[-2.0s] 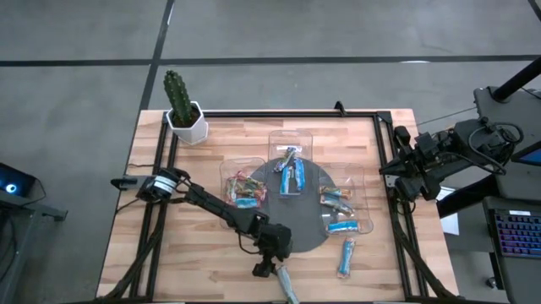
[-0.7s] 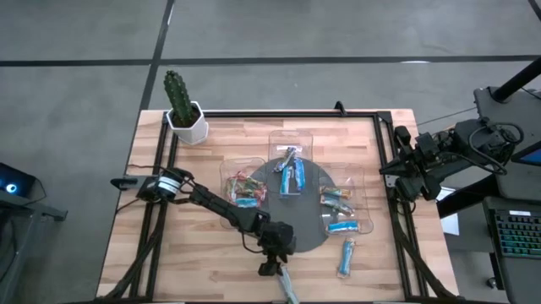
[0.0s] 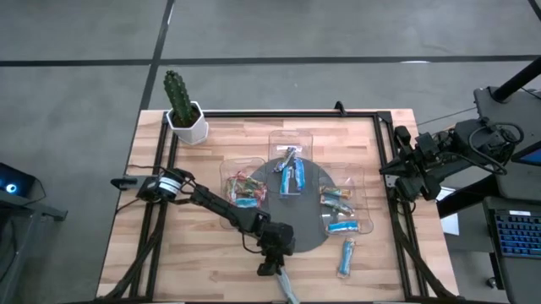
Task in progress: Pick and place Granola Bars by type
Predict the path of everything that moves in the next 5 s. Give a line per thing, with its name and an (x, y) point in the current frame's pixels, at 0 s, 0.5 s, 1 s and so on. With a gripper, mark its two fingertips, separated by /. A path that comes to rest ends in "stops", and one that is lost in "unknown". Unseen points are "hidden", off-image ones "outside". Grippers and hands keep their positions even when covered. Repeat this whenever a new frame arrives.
robot's left gripper: (281, 269)/(279, 276) (280, 272)/(280, 273) (289, 273)/(289, 273) (295, 270)/(295, 270) (295, 268)/(292, 276) (295, 263)/(289, 276) (298, 264)/(287, 279) (296, 265)/(283, 277) (295, 269)/(281, 280) (297, 276)/(284, 286) (293, 278)/(283, 286)

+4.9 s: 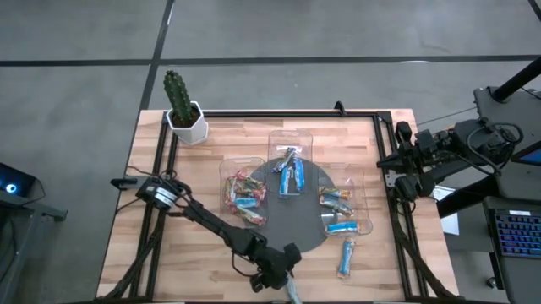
pale blue and white granola bar: (290, 286) (290, 288) (292, 286) (299, 282) (318, 262) (341, 223) (346, 197) (346, 188) stops
robot's left gripper: (293, 278)/(283, 286) (294, 275)/(285, 284) (293, 276)/(287, 281) (297, 274)/(293, 278) (311, 258)/(308, 262) (334, 207)/(332, 213) (335, 192)/(334, 198) (335, 183)/(335, 188) (337, 184)/(337, 189) (343, 179)/(343, 185) (342, 181)/(343, 191)
robot's right gripper: (376, 165)/(376, 165) (375, 166)/(375, 166) (375, 166)/(375, 166) (375, 166)/(375, 166) (375, 166)/(375, 166) (375, 166)/(375, 166) (399, 156)/(399, 156) (407, 153)/(407, 153) stops

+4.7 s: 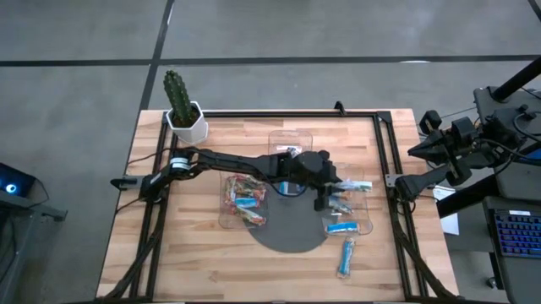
pale blue and white granola bar: (352, 186) (348, 190) (344, 195) (341, 198) stops
robot's left gripper: (343, 183)/(343, 188) (342, 180)/(343, 190) (342, 180)/(342, 182) (299, 180)/(299, 180) (256, 167)/(256, 167) (225, 156)/(225, 156) (222, 153)/(222, 153) (225, 156)/(225, 156) (230, 159)/(230, 159) stops
robot's right gripper: (406, 153)/(406, 153) (406, 153)/(406, 153) (406, 153)/(406, 153) (398, 156)/(398, 156) (384, 166)/(384, 166) (380, 183)/(380, 183) (348, 234)/(342, 228) (359, 268)/(349, 254) (364, 273)/(353, 261) (362, 271)/(352, 263) (360, 263)/(350, 256)

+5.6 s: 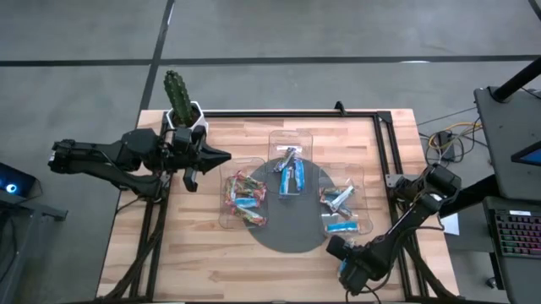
bright blue granola bar: (346, 258) (345, 258) (345, 258) (348, 242) (354, 210) (358, 190) (345, 208) (342, 214) stops
robot's left gripper: (231, 156)/(230, 156) (231, 155)/(231, 155) (231, 154)/(231, 154) (231, 154)/(231, 154) (230, 154)/(230, 154) (230, 154)/(230, 154) (230, 154)/(230, 154) (230, 154)/(230, 154) (230, 154)/(230, 154) (228, 151)/(228, 151) (206, 146)/(206, 146)
robot's right gripper: (350, 262)/(341, 256) (349, 261)/(341, 257) (344, 262)/(343, 262) (342, 254)/(341, 253) (353, 210)/(353, 208) (358, 190)/(358, 188) (346, 205)/(346, 204) (348, 212)/(347, 204) (341, 206)/(339, 197) (369, 176)/(368, 173) (392, 149)/(392, 149)

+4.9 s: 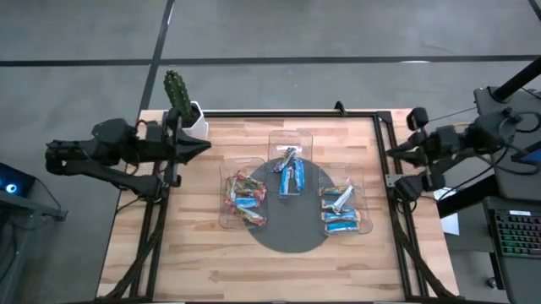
robot's left gripper: (212, 143)/(212, 143) (199, 155)/(199, 155) (207, 172)/(207, 172) (214, 175)/(214, 175) (219, 184)/(219, 184) (218, 194)/(218, 194) (220, 195)/(220, 195) (221, 191)/(221, 191) (223, 179)/(223, 179) (223, 172)/(223, 172) (223, 181)/(223, 181)
robot's right gripper: (383, 155)/(383, 155) (400, 143)/(400, 143) (397, 150)/(397, 150) (389, 162)/(389, 162) (371, 190)/(371, 190) (361, 203)/(361, 203) (354, 210)/(354, 210) (345, 189)/(345, 189) (341, 176)/(341, 176) (339, 180)/(339, 180) (339, 180)/(339, 180)

